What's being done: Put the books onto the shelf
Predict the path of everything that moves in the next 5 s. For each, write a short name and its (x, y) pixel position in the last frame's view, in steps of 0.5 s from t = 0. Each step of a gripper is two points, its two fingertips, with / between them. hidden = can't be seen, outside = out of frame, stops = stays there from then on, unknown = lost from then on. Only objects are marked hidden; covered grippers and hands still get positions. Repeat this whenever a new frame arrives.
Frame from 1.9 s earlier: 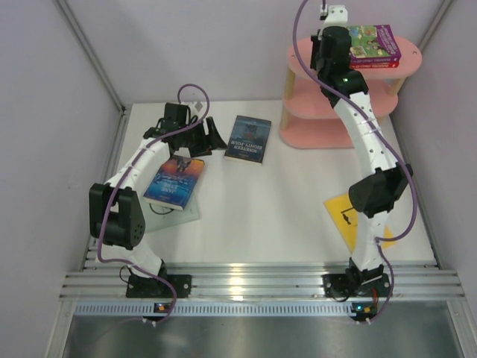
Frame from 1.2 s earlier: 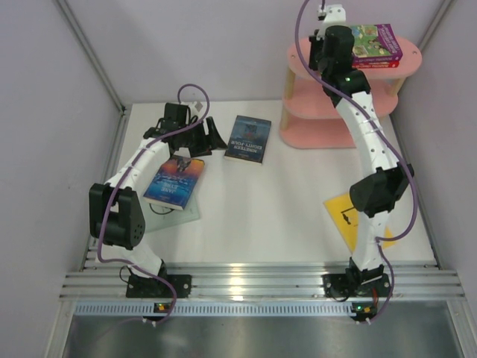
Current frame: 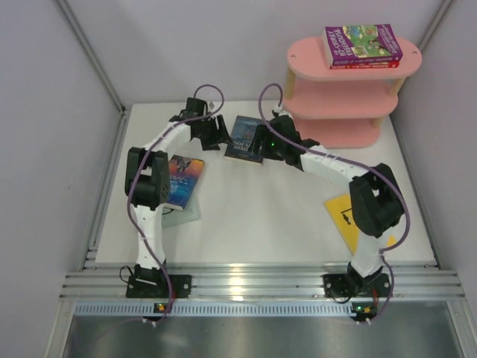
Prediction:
dark blue Nineteen Eighty-Four book: (248, 139) (248, 139) (248, 143) (246, 146) (247, 150) (251, 163) (256, 181) (256, 182) (254, 185) stops
robot's left gripper: (220, 148)/(232, 143) (227, 155)/(234, 151) (230, 166)/(233, 165) (224, 156)/(235, 152) (224, 155)/(231, 151) (231, 172)/(233, 171) (226, 192)/(238, 190) (227, 186)/(238, 182) (230, 187)/(237, 184) (232, 187)/(234, 186) (232, 187)/(233, 186)
robot's right gripper: (250, 150)/(266, 153) (252, 160)/(266, 165) (258, 177)/(264, 179) (270, 169)/(280, 172) (265, 158)/(272, 160) (275, 186)/(276, 186) (282, 196)/(291, 197) (265, 172)/(278, 172) (261, 188)/(272, 189) (261, 184)/(277, 187) (257, 181)/(272, 185)

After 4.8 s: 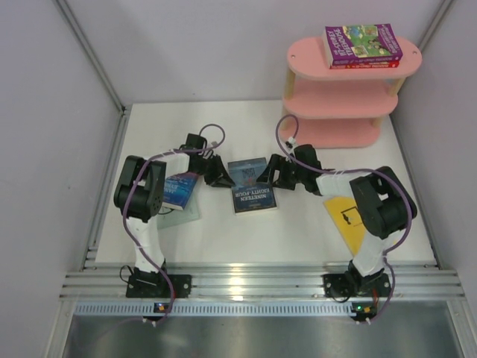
dark blue Nineteen Eighty-Four book: (252, 186) (252, 186) (250, 189) (275, 180) (320, 154) (339, 126) (348, 110) (358, 107) (351, 107) (345, 103) (341, 98)
robot's left gripper: (232, 187)/(234, 186) (232, 187)/(233, 186) (232, 187)/(233, 186) (226, 188)/(235, 182) (219, 173)/(235, 162) (218, 178)/(235, 168) (221, 178)/(237, 168) (224, 178)/(240, 169) stops
robot's right gripper: (258, 181)/(273, 185) (253, 181)/(266, 187) (260, 194)/(262, 196) (277, 190)/(278, 192) (330, 159)/(331, 161) (345, 134)/(346, 136) (351, 118)/(351, 120) (360, 113)/(360, 115) (348, 118)/(348, 121) (338, 107)/(338, 110) (337, 103)/(338, 112)

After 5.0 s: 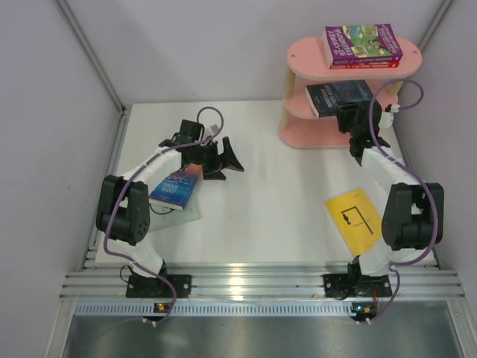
robot's right gripper: (337, 103)/(338, 112) (335, 104)/(337, 115) (338, 108)/(340, 119) (343, 111)/(344, 120) (347, 113)/(347, 120) (347, 115)/(347, 117) (346, 113)/(345, 116) (347, 109)/(346, 111) (346, 107)/(346, 110) (345, 102)/(344, 111) (356, 108)/(356, 119)

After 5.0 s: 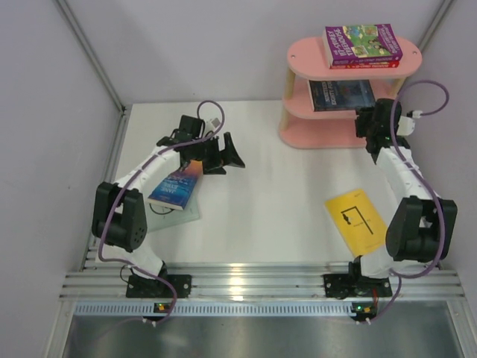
yellow book: (359, 223) (359, 223) (359, 223) (328, 216) (319, 217) (319, 217) (311, 211) (304, 205) (297, 201) (292, 201) (282, 201)
robot's left gripper: (226, 172)/(244, 166) (225, 169)/(242, 162) (231, 198)/(247, 191) (233, 201)/(249, 195) (247, 218)/(265, 215) (269, 223)/(287, 219) (278, 205)/(289, 201) (254, 188)/(268, 183) (264, 200)/(275, 197) (269, 199)/(273, 197) (261, 196)/(262, 196)
robot's right gripper: (358, 108)/(358, 120) (386, 144)/(391, 166) (375, 205)/(385, 229) (327, 195)/(339, 210) (325, 193)/(339, 209) (347, 212)/(362, 231) (320, 209)/(332, 223) (306, 206)/(321, 214) (316, 196)/(325, 201) (300, 197)/(311, 200) (291, 196)/(300, 201)

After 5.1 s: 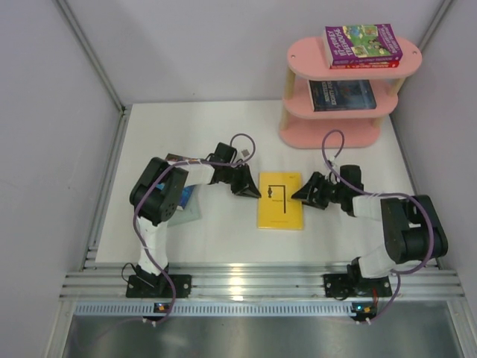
yellow book: (280, 201) (282, 200) (287, 195) (307, 172) (330, 143) (339, 125) (335, 123) stops
robot's left gripper: (261, 196)/(261, 196) (262, 199)/(262, 199) (261, 197)/(266, 195) (246, 169)/(264, 163) (241, 173)/(261, 168) (242, 176)/(260, 170) (241, 178)/(259, 174) stops
robot's right gripper: (291, 196)/(299, 201) (290, 195)/(293, 198) (292, 200)/(293, 200) (321, 168)/(321, 169) (340, 150)/(340, 152) (342, 130)/(341, 132) (336, 131)/(336, 133) (333, 128)/(332, 136) (329, 131)/(330, 140) (328, 135)/(329, 142) (334, 136)/(335, 142)

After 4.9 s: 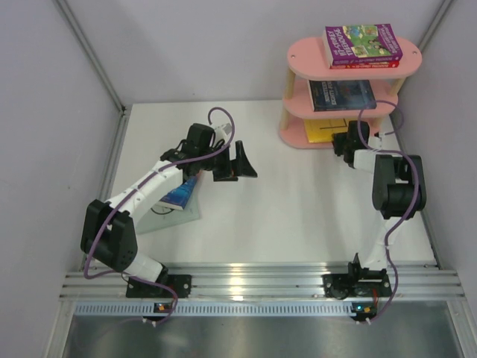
blue and orange Jane Eyre book: (174, 182) (174, 182) (174, 182) (174, 182) (174, 182) (174, 182) (174, 182) (176, 181) (192, 180) (229, 179) (241, 168)
robot's left gripper: (238, 179)/(256, 175) (239, 177)/(257, 173) (239, 177)/(257, 173) (237, 177)/(255, 173) (229, 167)/(248, 162) (168, 164)/(185, 148) (152, 182)/(167, 163) (154, 191)/(166, 172) (165, 186)/(177, 167) (214, 186)/(228, 175) (223, 174)/(232, 163)
robot's right gripper: (334, 136)/(334, 142) (332, 136)/(332, 142) (332, 136)/(332, 142) (332, 132)/(332, 142) (329, 142)/(329, 152) (252, 160)/(259, 171) (200, 171)/(211, 181) (185, 172)/(192, 181) (211, 174)/(213, 176) (257, 177)/(258, 180) (258, 158)/(257, 161)

